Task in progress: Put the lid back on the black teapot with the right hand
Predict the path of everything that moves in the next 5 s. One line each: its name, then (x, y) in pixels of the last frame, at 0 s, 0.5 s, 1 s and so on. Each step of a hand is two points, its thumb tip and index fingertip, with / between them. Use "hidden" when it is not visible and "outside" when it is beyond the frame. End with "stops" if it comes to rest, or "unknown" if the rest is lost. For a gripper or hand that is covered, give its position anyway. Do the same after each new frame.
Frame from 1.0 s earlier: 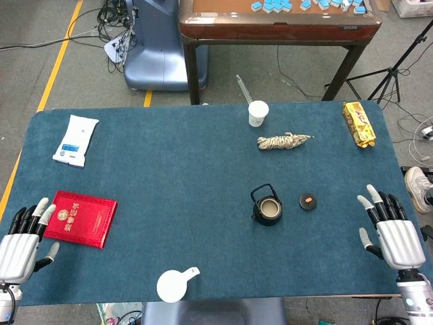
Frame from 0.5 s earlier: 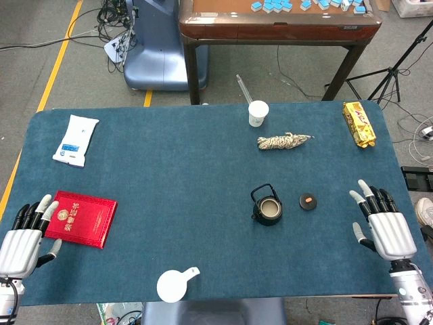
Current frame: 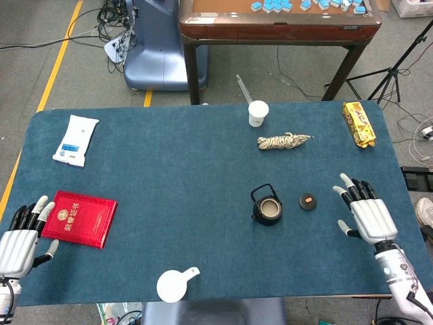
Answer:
left robot hand: (56, 240)/(53, 202) (55, 240)/(53, 202) (54, 239)/(51, 201) (53, 238)/(50, 201) (51, 239)/(47, 202) (50, 238)/(46, 201) (49, 238)/(45, 201) stops
right robot hand: (340, 221)/(334, 188) (334, 213)/(327, 184) (321, 211)/(314, 184) (318, 212)/(311, 186) (313, 213)/(304, 188) (311, 213)/(304, 189) (311, 213)/(304, 190) stops

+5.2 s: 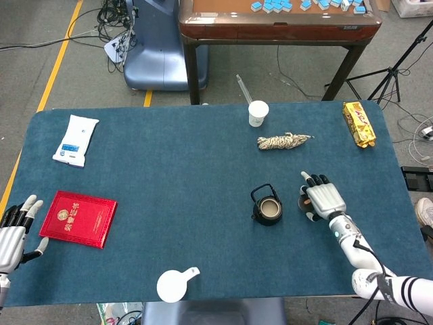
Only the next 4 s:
black teapot lid: (306, 203) (296, 200) (287, 202) (278, 204) (271, 206) stops
left robot hand: (47, 238)/(42, 201) (44, 238)/(39, 201) (39, 239)/(34, 201) (37, 240)/(30, 202) (34, 241)/(27, 204) (33, 242)/(25, 204) (32, 242)/(25, 204) (34, 241)/(27, 204) (37, 240)/(31, 202)
right robot hand: (307, 213)/(302, 193) (298, 211)/(292, 190) (289, 212)/(281, 192) (281, 214)/(273, 194) (275, 215)/(266, 195) (275, 216)/(266, 195) (275, 215)/(265, 193) (276, 214)/(266, 191) (281, 211)/(273, 190)

